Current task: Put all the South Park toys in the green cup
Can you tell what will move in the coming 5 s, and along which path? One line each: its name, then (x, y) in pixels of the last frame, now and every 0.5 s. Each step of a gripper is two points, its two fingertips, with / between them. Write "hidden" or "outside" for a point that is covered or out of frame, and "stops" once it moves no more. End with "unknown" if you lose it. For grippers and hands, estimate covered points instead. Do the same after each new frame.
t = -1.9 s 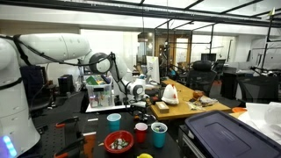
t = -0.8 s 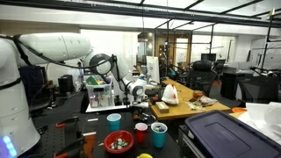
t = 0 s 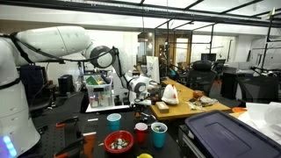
orange South Park figure: (138, 115) (145, 113) (152, 114) (158, 115) (161, 115) (161, 120) (160, 123) (159, 125) (161, 127) stops
gripper: (139, 115)/(136, 115) (146, 110)/(143, 110) (155, 116)/(152, 115) (161, 116)/(158, 114) (168, 116)/(165, 114) (166, 122)/(164, 120) (165, 127)/(162, 125) (164, 127)/(161, 126) (165, 127)/(160, 124) (167, 121)/(158, 118) (157, 112)/(148, 109)

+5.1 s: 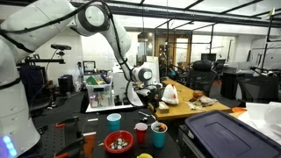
gripper: (155, 112)/(147, 109) (146, 112)/(139, 109) (142, 114)/(135, 111) (144, 114)/(137, 111) (147, 114)/(140, 110) (148, 118)/(142, 115) (151, 117)/(144, 115) (151, 117)/(146, 114) (150, 119)/(145, 116) (147, 119)/(145, 118) (146, 119)/(144, 118)

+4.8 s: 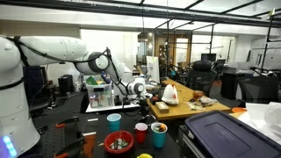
black and white South Park figure: (144, 119) (147, 118) (160, 110) (163, 102) (154, 103) (150, 112) (153, 121) (157, 125) stops
gripper: (146, 119)/(144, 118) (150, 118)/(147, 117) (166, 109)/(163, 108) (169, 101)/(165, 101) (160, 101)/(156, 100) (153, 112)/(149, 111) (157, 119)/(152, 118) (162, 122)/(157, 121) (165, 123)/(157, 121) (165, 118)/(154, 116) (159, 107)/(148, 105)

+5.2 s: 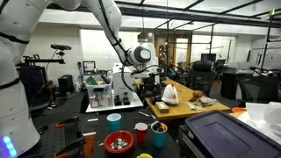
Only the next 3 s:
gripper: (156, 102)/(145, 100) (147, 92)/(136, 91) (139, 83)/(128, 82) (130, 76)/(120, 75) (124, 68)/(114, 68) (123, 60)/(112, 59) (121, 59)/(111, 58)

